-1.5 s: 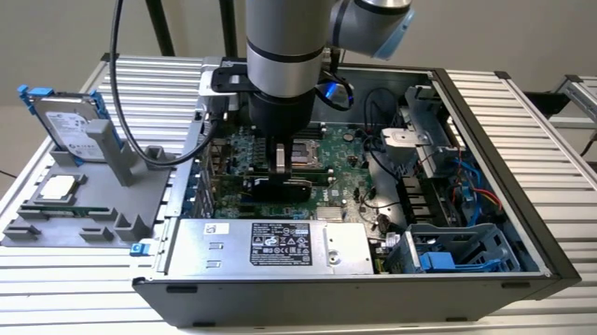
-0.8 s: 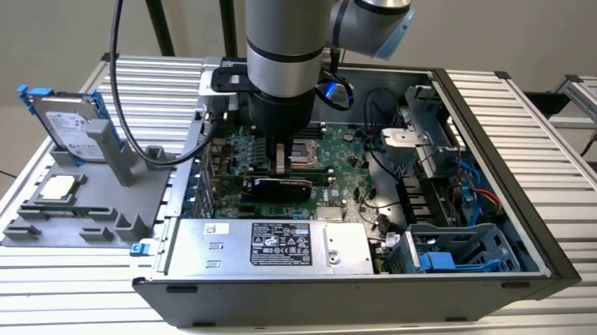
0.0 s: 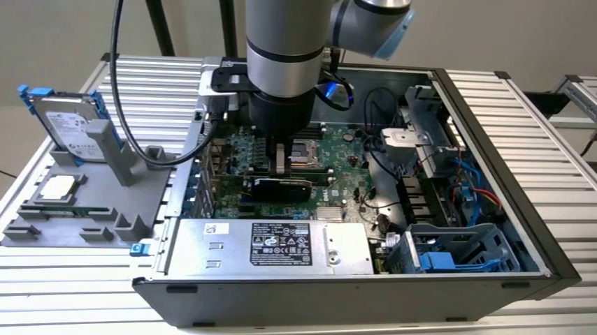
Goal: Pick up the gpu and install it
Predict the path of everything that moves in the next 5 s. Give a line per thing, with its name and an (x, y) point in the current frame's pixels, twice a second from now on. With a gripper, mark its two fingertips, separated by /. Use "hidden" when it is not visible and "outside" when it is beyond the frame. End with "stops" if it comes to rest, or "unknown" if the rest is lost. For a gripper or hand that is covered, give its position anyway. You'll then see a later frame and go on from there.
gripper: (279, 175)/(279, 175) (279, 175)/(279, 175) (279, 175)/(279, 175) (278, 174)/(278, 174) (275, 172)/(275, 172) (265, 171)/(265, 171) (258, 169)/(258, 169) (252, 166)/(252, 166) (246, 164)/(246, 164) (237, 164)/(237, 164) (228, 163)/(228, 163)

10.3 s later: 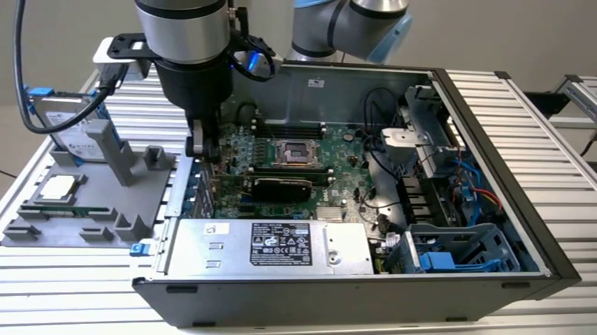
gripper: (217, 159)/(217, 159) (217, 161)/(217, 161) (216, 162)/(216, 162) (216, 163)/(216, 163) (216, 164)/(216, 164) (218, 164)/(218, 164) (228, 164)/(228, 164) (242, 164)/(242, 164) (257, 164)/(257, 164) (276, 164)/(276, 164) (290, 164)/(290, 164)

